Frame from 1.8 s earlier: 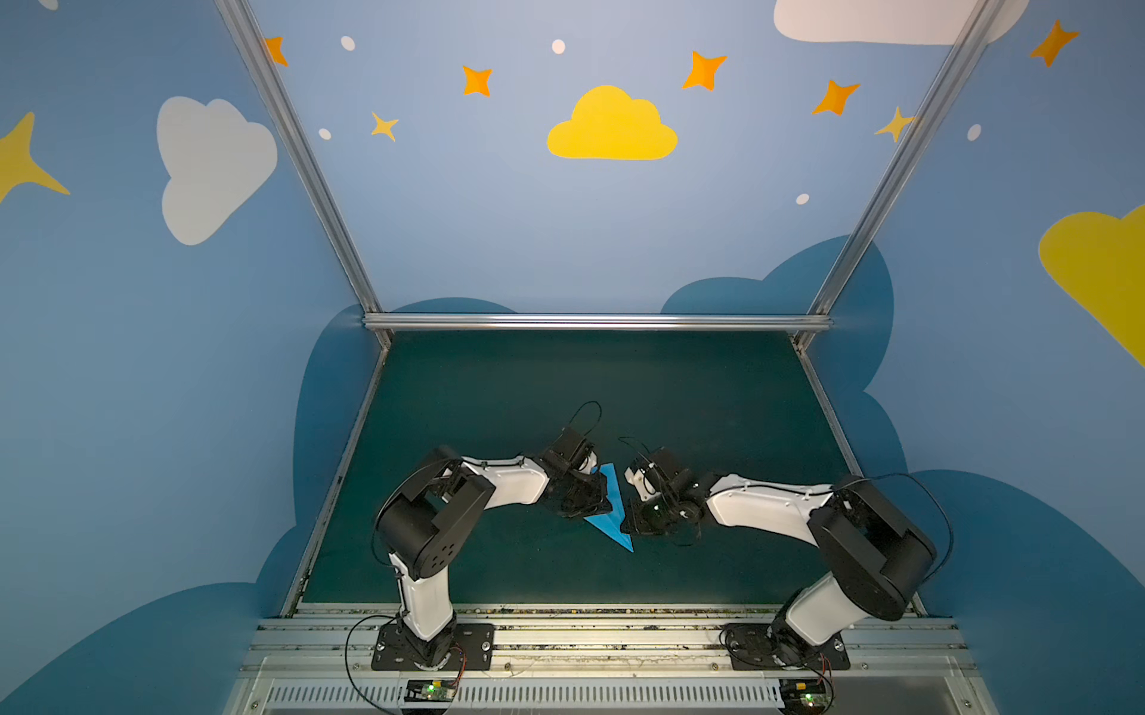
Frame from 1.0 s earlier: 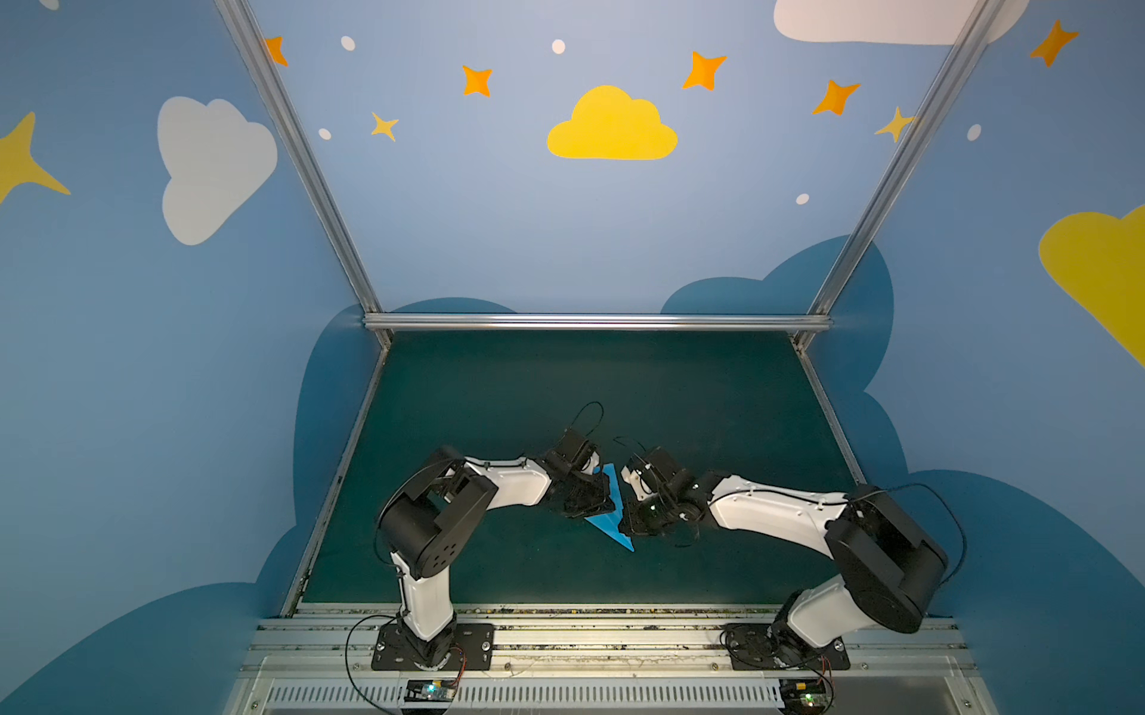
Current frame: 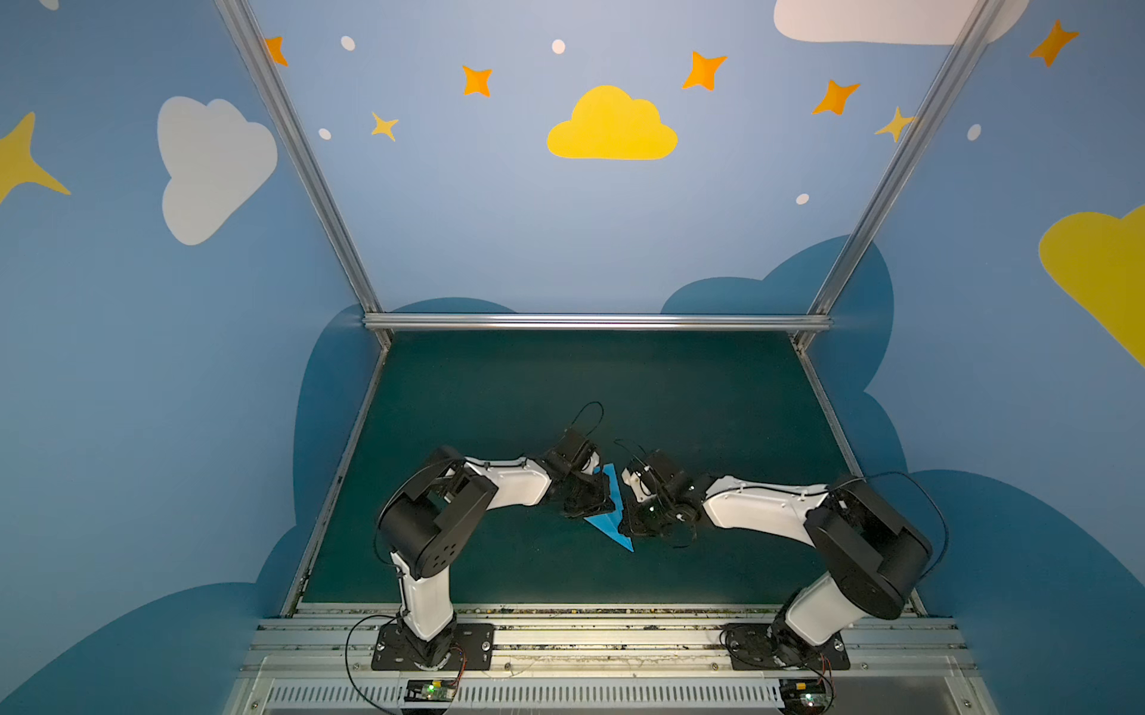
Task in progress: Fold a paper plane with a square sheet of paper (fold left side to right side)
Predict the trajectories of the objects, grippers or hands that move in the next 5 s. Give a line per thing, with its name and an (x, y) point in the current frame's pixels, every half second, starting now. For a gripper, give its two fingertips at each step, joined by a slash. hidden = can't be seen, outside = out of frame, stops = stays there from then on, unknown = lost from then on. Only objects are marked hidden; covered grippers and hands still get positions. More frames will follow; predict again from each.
left gripper: (614, 509)/(614, 504) (614, 509)/(614, 504) (615, 509)/(615, 504) (615, 509)/(615, 504) (613, 509)/(613, 503) (611, 511)/(611, 506) (614, 526)/(614, 520) (599, 506)/(599, 500) (583, 479)/(583, 474) (564, 470)/(564, 465) (588, 486)/(588, 481)

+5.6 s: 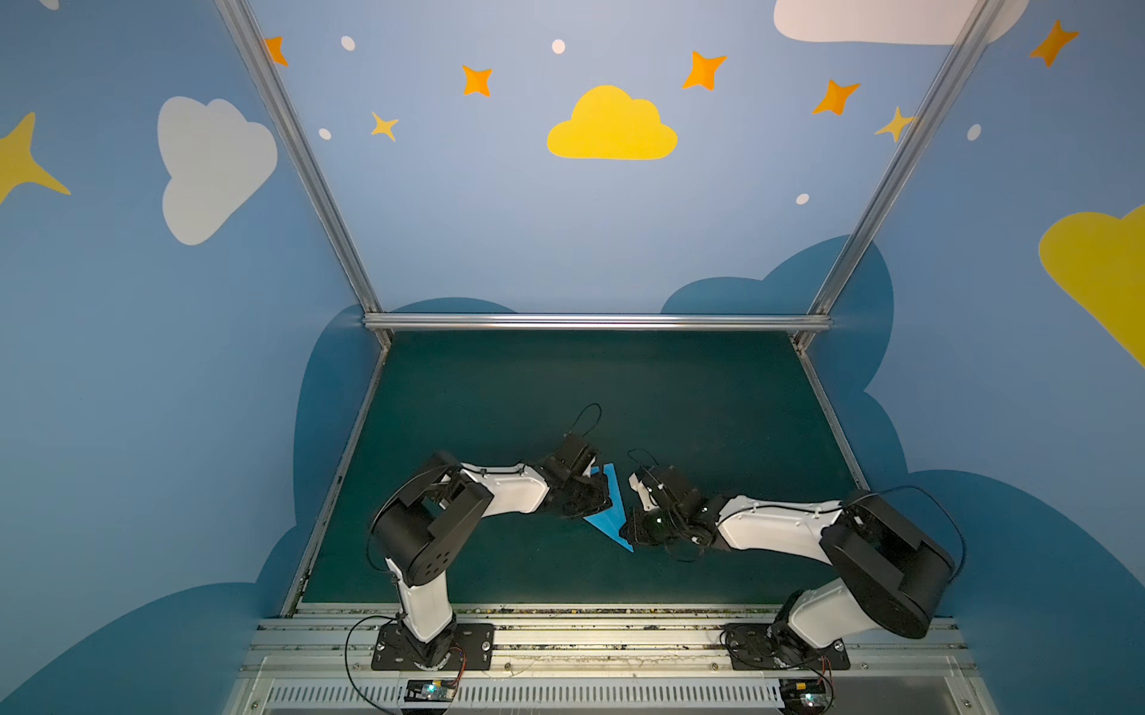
right gripper: (619, 534)/(619, 529) (639, 549)/(639, 544) (642, 550)/(642, 545) (621, 531)/(621, 526) (613, 531)/(613, 526) (617, 539)/(617, 534) (623, 545)/(623, 540) (641, 561)/(641, 555) (639, 557)/(639, 552) (622, 543)/(622, 537) (637, 556)/(637, 551)

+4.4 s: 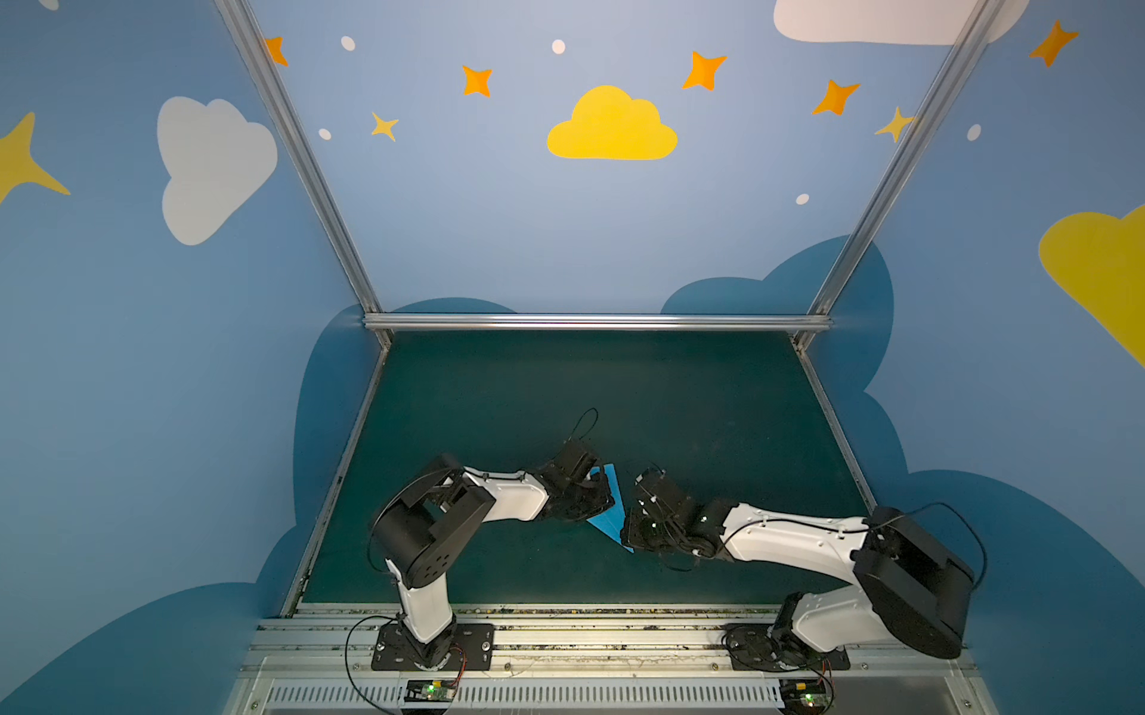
left gripper: (614, 506)/(614, 500) (614, 506)/(614, 500) (614, 506)/(614, 500) (612, 505)/(612, 500) (596, 496)/(596, 491) (552, 475)/(552, 469) (580, 486)/(580, 481) (588, 488)/(588, 483) (589, 488)/(589, 483) (594, 482)/(594, 476) (601, 480)/(601, 473)
right gripper: (621, 542)/(621, 536) (633, 553)/(633, 548) (646, 561)/(646, 555) (623, 534)/(623, 529) (615, 533)/(615, 527) (615, 533)/(615, 527) (615, 533)/(615, 527) (626, 520)/(628, 512) (632, 533)/(634, 521) (634, 528)/(637, 513) (628, 506)/(633, 491)

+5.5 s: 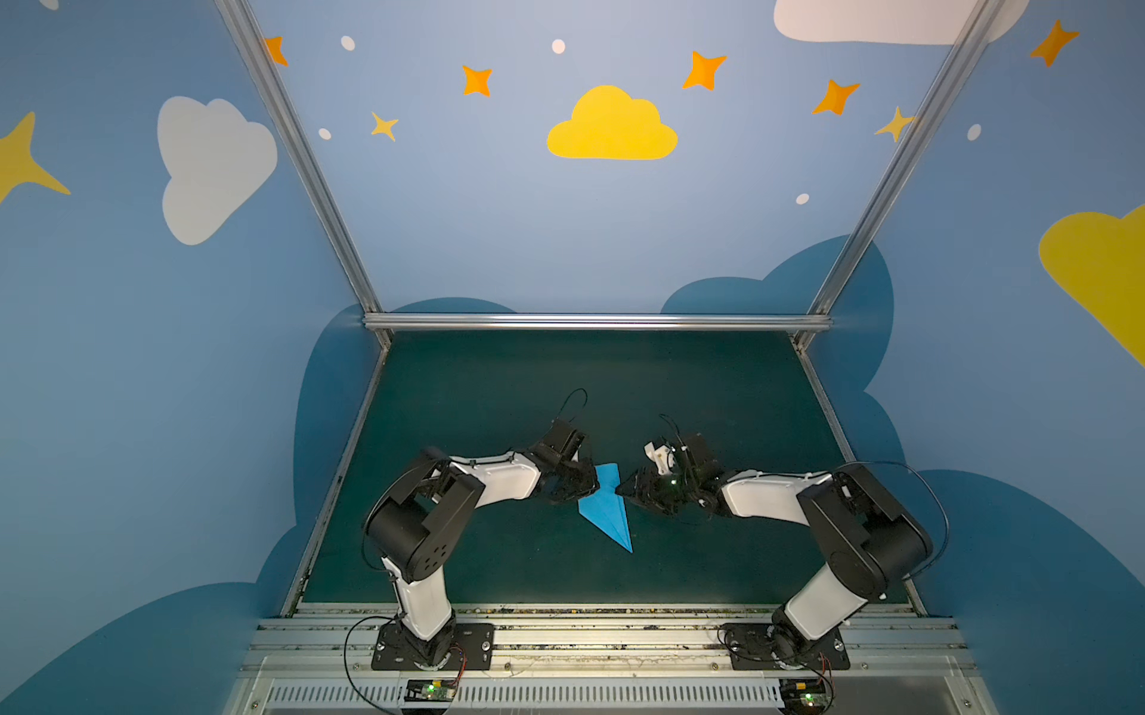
blue folded paper: (603, 500) (603, 497) (605, 499) (605, 499) (605, 499) (617, 478) (634, 451) (658, 460) (679, 473) (676, 491) (671, 486)
left gripper: (599, 490)/(599, 484) (599, 490)/(599, 484) (599, 490)/(599, 484) (599, 490)/(599, 484) (599, 490)/(599, 484) (583, 477)/(583, 471) (560, 459)/(560, 452) (537, 465)/(536, 457) (517, 471)/(515, 462) (514, 465)/(512, 450) (518, 455)/(514, 436)
right gripper: (615, 492)/(623, 479) (608, 478)/(616, 473) (623, 499)/(631, 492) (623, 514)/(629, 508) (621, 529)/(627, 523) (632, 512)/(636, 507) (647, 485)/(650, 479) (656, 501)/(660, 496) (663, 519)/(669, 514) (659, 519)/(669, 513) (677, 483)/(680, 472)

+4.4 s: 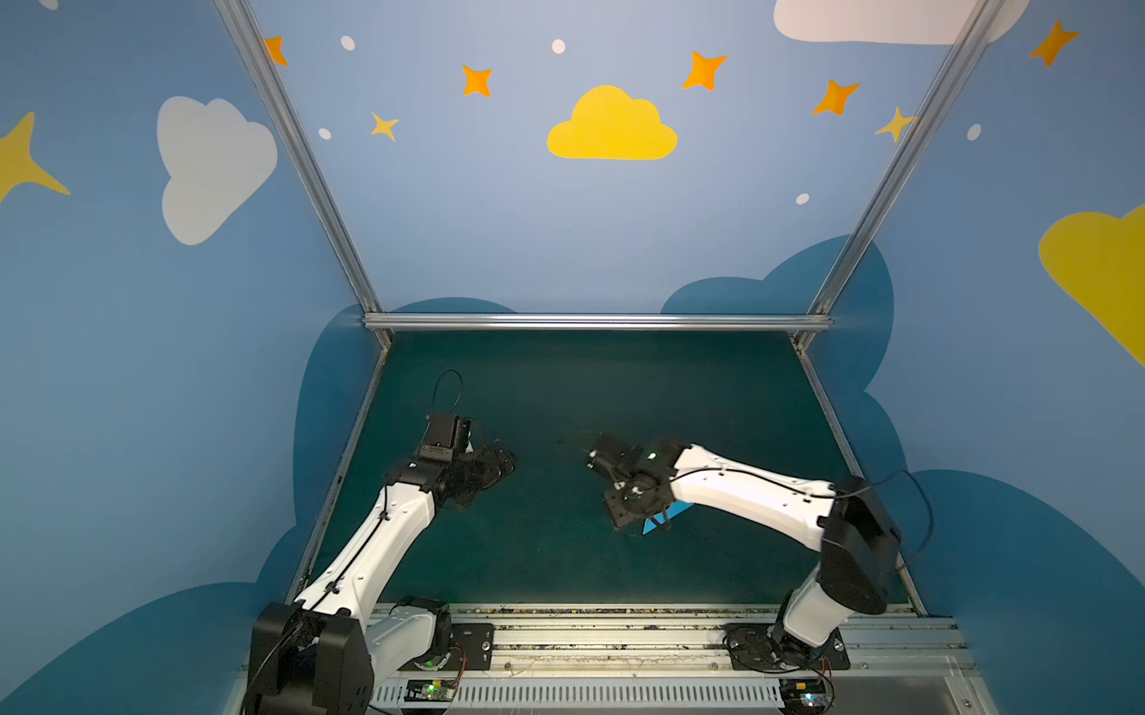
blue folded paper: (676, 492) (671, 486) (671, 487) (663, 490) (636, 497) (633, 495) (630, 495) (618, 497) stops
left gripper: (513, 467)/(512, 452) (519, 456)/(515, 438) (512, 452)/(506, 427) (516, 459)/(509, 434) (533, 469)/(529, 442) (575, 484)/(575, 458) (594, 486)/(596, 462) (604, 490)/(608, 466) (618, 482)/(621, 474) stops
right gripper: (657, 524)/(667, 518) (675, 486)/(678, 475) (684, 466)/(690, 456) (667, 469)/(674, 460) (645, 481)/(653, 473) (652, 462)/(663, 447) (650, 463)/(659, 449) (629, 465)/(640, 453) (661, 485)/(671, 471) (659, 513)/(674, 494) (637, 512)/(655, 500)

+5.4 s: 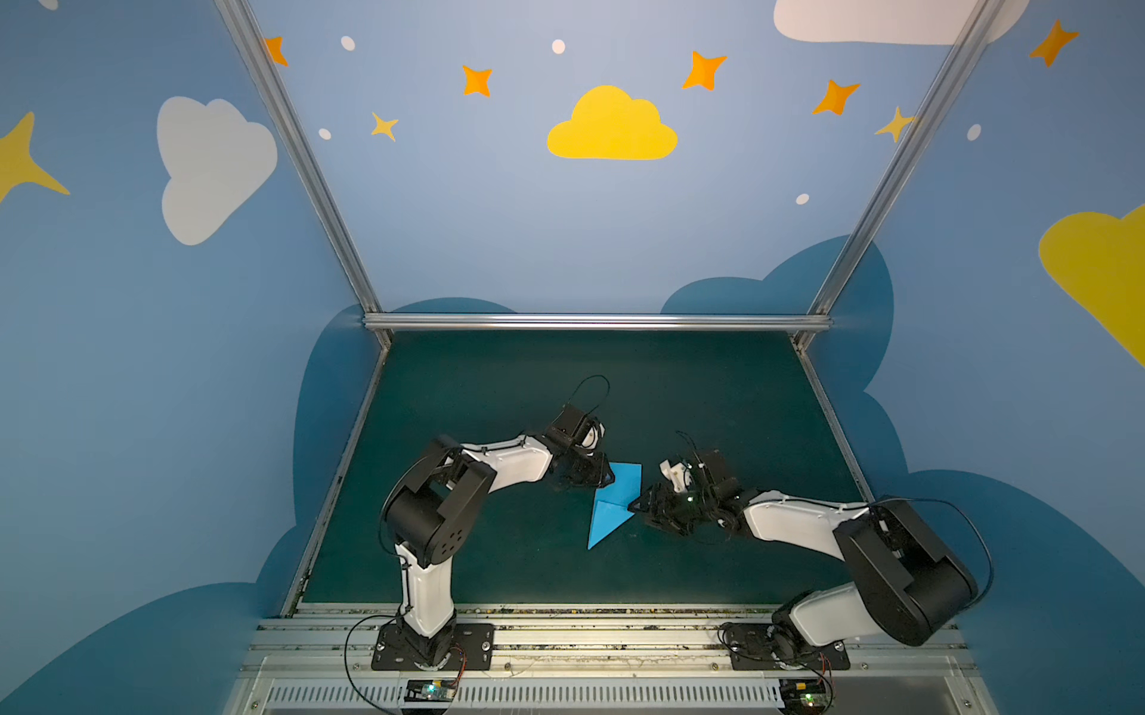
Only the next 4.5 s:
left gripper: (614, 483)/(614, 475) (614, 483)/(614, 475) (610, 481)/(612, 474) (593, 482)/(598, 469) (591, 491)/(593, 476) (598, 505)/(594, 492) (605, 518)/(595, 508) (610, 522)/(597, 513) (613, 519)/(599, 510) (622, 514)/(608, 505)

